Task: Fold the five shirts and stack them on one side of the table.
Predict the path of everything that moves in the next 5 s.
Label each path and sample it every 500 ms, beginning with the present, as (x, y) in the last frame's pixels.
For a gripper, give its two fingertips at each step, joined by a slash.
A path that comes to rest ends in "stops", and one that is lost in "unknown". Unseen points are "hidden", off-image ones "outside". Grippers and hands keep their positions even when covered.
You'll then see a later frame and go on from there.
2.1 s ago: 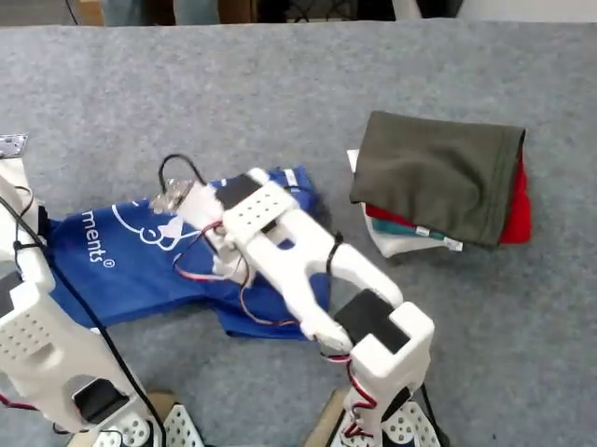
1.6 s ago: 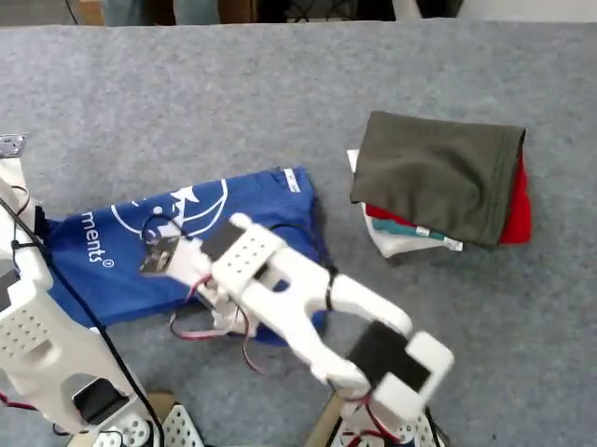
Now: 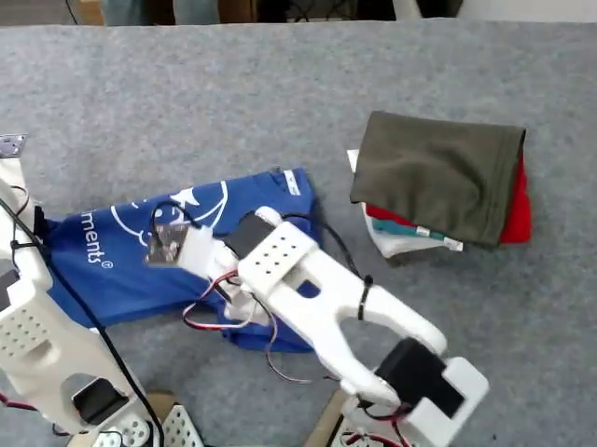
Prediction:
blue printed shirt: (182, 253) (182, 253) (182, 253) (177, 249) (173, 245) (172, 243) (172, 242) (172, 242) (172, 242) (165, 245) (132, 254)
left gripper: (47, 253)/(37, 258) (47, 253)/(37, 258) (47, 253)/(37, 258) (47, 253)/(37, 258) (47, 253)/(37, 258) (47, 253)/(37, 258) (47, 253)/(37, 258) (43, 249)/(25, 264) (52, 270)/(26, 284) (49, 289)/(27, 298) (34, 294)/(26, 299)
right gripper: (239, 304)/(254, 288) (252, 342)/(264, 319) (257, 321)/(260, 314) (246, 279)/(250, 272) (235, 237)/(241, 230) (225, 210)/(230, 204) (215, 193)/(222, 185) (225, 220)/(239, 208) (228, 226)/(243, 214) (228, 226)/(243, 214) (225, 220)/(240, 208)

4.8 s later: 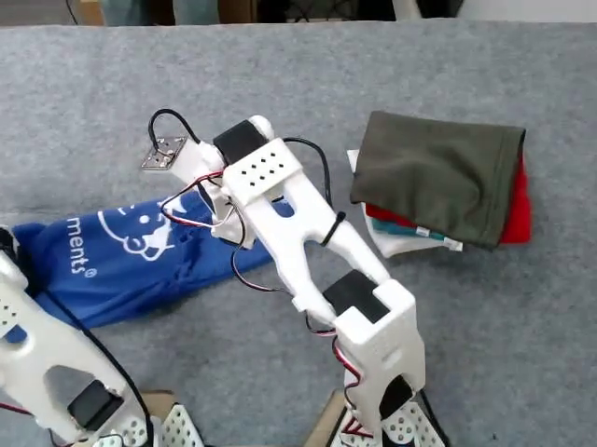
blue printed shirt: (155, 249) (98, 262) (101, 259) (131, 251) (149, 248) (155, 249) (162, 249) (165, 250) (167, 250) stops
left gripper: (34, 294)/(26, 299) outside (11, 244)/(4, 249) (72, 233)/(64, 236) (133, 224)/(124, 226) (167, 221)/(159, 221) (202, 218)/(194, 217) (135, 219)/(125, 221) (43, 221)/(30, 227) outside outside
right gripper: (228, 226)/(243, 214) (220, 210)/(235, 198) (251, 142)/(267, 132) (333, 106)/(352, 99) (374, 96)/(394, 91) (377, 97)/(397, 92) (380, 98)/(400, 93) (296, 148)/(313, 140) (191, 211)/(205, 199) (188, 247)/(201, 234) (186, 235)/(199, 222)

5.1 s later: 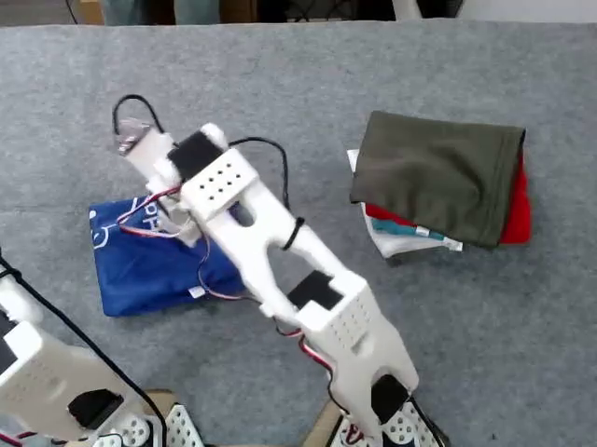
left gripper: outside outside outside outside outside (52, 225)/(43, 230) (71, 216)/(62, 220) (90, 207)/(80, 211) (86, 210)/(77, 213) (51, 231)/(43, 234) (15, 251)/(8, 256)
right gripper: (185, 230)/(197, 218) (208, 188)/(220, 179) (215, 170)/(226, 162) (183, 218)/(192, 209) (233, 162)/(242, 157) (228, 163)/(239, 156) (227, 196)/(242, 186) (227, 230)/(246, 217) (219, 249)/(239, 236) (201, 248)/(216, 238) (183, 246)/(193, 240)

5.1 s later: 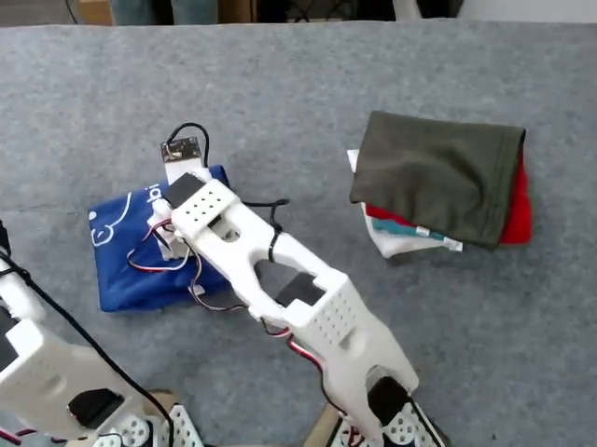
blue printed shirt: (171, 242) (182, 237) (215, 196) (341, 130) (377, 120) (412, 110) (439, 127) (450, 164) (454, 169) stops
left gripper: (7, 255)/(1, 260) (7, 255)/(1, 260) (5, 260)/(0, 264) (4, 261)/(0, 264) (9, 256)/(3, 261) (14, 252)/(6, 257) (17, 249)/(8, 254) (19, 248)/(10, 253) (22, 248)/(13, 253) (23, 249)/(14, 254) (32, 252)/(22, 256)
right gripper: (179, 246)/(188, 240) (197, 237)/(204, 232) (230, 182)/(238, 178) (347, 119)/(355, 117) (385, 113)/(393, 113) (423, 108)/(431, 108) (460, 123)/(468, 125) (482, 157)/(493, 159) (485, 159)/(500, 162) (487, 145)/(503, 149) (482, 144)/(499, 147)

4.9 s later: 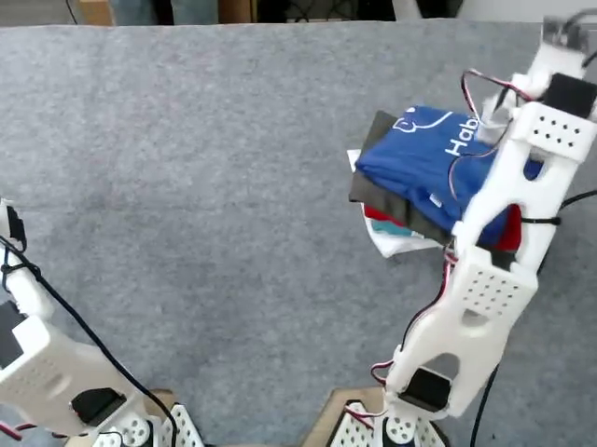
left gripper: (24, 250)/(15, 254) (62, 262)/(52, 264) (99, 274)/(90, 274) (135, 285)/(125, 283) (164, 291)/(155, 290) (170, 319)/(161, 317) stops
right gripper: (488, 134)/(506, 138) (458, 183)/(473, 185) (427, 231)/(440, 232) (402, 276)/(412, 275) (398, 305)/(408, 304) stops

